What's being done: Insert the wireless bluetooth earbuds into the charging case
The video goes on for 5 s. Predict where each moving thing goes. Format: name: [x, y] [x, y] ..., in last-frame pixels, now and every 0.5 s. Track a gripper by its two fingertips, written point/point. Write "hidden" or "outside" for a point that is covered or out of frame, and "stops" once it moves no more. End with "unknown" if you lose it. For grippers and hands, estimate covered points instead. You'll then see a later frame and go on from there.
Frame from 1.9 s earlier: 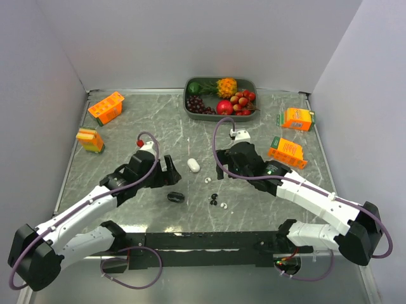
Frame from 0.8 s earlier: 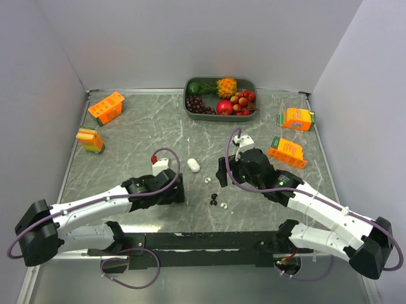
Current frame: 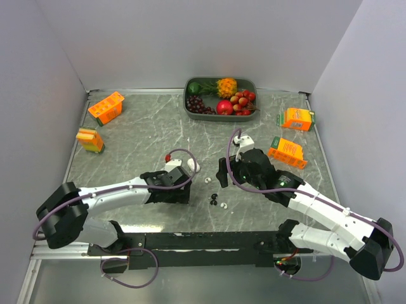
robot's left gripper: [163, 196]/[185, 199] [163, 197]/[184, 201] [165, 196]/[185, 200] [168, 197]/[185, 200] [170, 196]/[187, 200] [175, 182]/[191, 184] [187, 175]/[200, 186] [190, 174]/[201, 189] stops
robot's right gripper: [217, 175]/[236, 168] [217, 175]/[237, 167] [218, 175]/[237, 168] [218, 175]/[238, 168] [219, 175]/[238, 168] [218, 167]/[238, 161] [210, 170]/[228, 161] [203, 180]/[219, 170] [196, 181]/[211, 172] [194, 183]/[208, 174] [194, 182]/[208, 174]

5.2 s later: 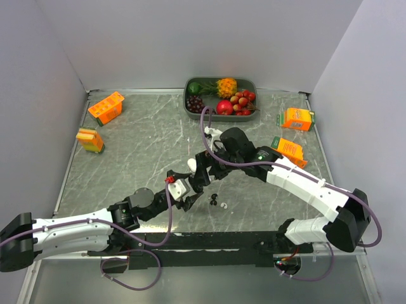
black charging case: [196, 184] [196, 183] [197, 182] [197, 182] [197, 182] [197, 181] [199, 179] [204, 175] [205, 174] [203, 178] [201, 181]
robot's left gripper: [192, 175]/[203, 192] [192, 175]/[202, 192] [191, 175]/[202, 191] [192, 174]/[203, 191] [192, 175]/[203, 191] [191, 173]/[203, 189] [190, 171]/[203, 187] [184, 170]/[202, 187] [190, 167]/[202, 187] [198, 176]/[204, 197] [200, 174]/[205, 195]
robot's right gripper: [194, 181]/[209, 173] [196, 178]/[212, 170] [199, 175]/[213, 168] [198, 177]/[209, 172] [199, 177]/[204, 174] [201, 176]/[201, 176] [201, 173]/[201, 173] [207, 169]/[207, 169] [216, 162]/[216, 162] [210, 166]/[210, 166] [202, 173]/[202, 173]

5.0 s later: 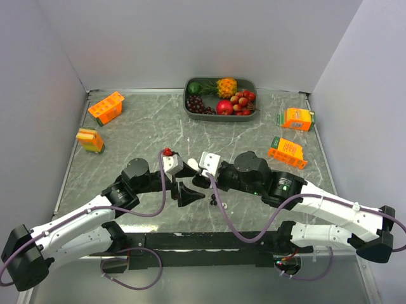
black charging case: [202, 181] [198, 182] [197, 182] [197, 181] [197, 181] [197, 180] [195, 177] [190, 179] [183, 179] stops
robot's left gripper: [200, 175]/[205, 196] [201, 176]/[204, 195] [200, 178]/[204, 194] [201, 181]/[202, 189] [201, 183]/[202, 189] [200, 182]/[202, 189] [199, 180]/[201, 186] [192, 179]/[195, 185] [188, 181]/[191, 186] stops
robot's right gripper: [202, 173]/[202, 173] [199, 175]/[199, 175] [197, 174]/[197, 174] [197, 174]/[197, 174] [197, 174]/[197, 174] [196, 179]/[199, 170] [204, 172]/[216, 152] [220, 169]/[230, 164] [224, 196]/[231, 193] [226, 204]/[232, 202] [225, 203]/[231, 200]

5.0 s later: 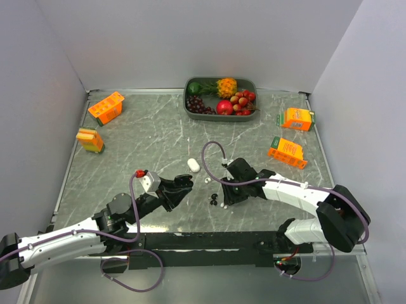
black earbud: [213, 203] [213, 203] [213, 203] [213, 203] [213, 203] [213, 203] [213, 203] [213, 203] [213, 199] [212, 184] [207, 180]
robot's right gripper: [225, 203]/[231, 201] [224, 204]/[231, 201] [220, 196]/[228, 193] [213, 189]/[219, 187] [212, 194]/[217, 191] [214, 199]/[218, 197] [213, 202]/[217, 200] [213, 202]/[214, 201] [215, 200]/[216, 200] [213, 178]/[213, 178] [208, 176]/[208, 176]

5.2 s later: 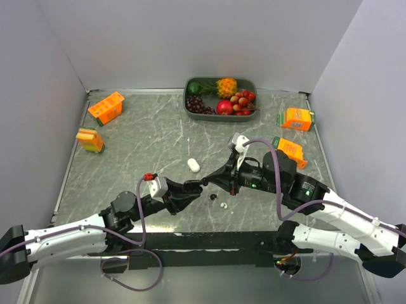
black charging case: [193, 186] [195, 187] [196, 187] [196, 187] [196, 187] [195, 186] [194, 185] [192, 183] [192, 182] [190, 182] [183, 181]
robot's left gripper: [197, 188]/[200, 194] [200, 189]/[202, 196] [201, 190]/[203, 197] [201, 190]/[203, 197] [202, 189]/[203, 196] [200, 187]/[202, 194] [200, 187]/[202, 193] [198, 184]/[200, 190] [198, 184]/[200, 190] [196, 183]/[198, 189] [187, 183]/[190, 189]
robot's right gripper: [206, 177]/[206, 177] [201, 184]/[201, 184] [196, 188]/[196, 188] [195, 183]/[195, 183] [194, 184]/[194, 184] [194, 183]/[194, 183] [193, 185]/[193, 185] [191, 189]/[191, 189] [193, 184]/[198, 177] [206, 174]/[211, 167] [214, 188]/[220, 185]

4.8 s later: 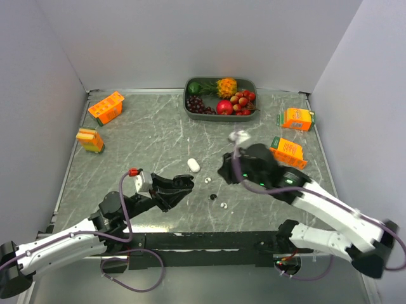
robot's right gripper: [218, 172]/[223, 168] [213, 192]/[218, 189] [215, 192]/[218, 190] [215, 193]/[217, 192] [214, 197]/[218, 196] [213, 194]/[219, 191] stops

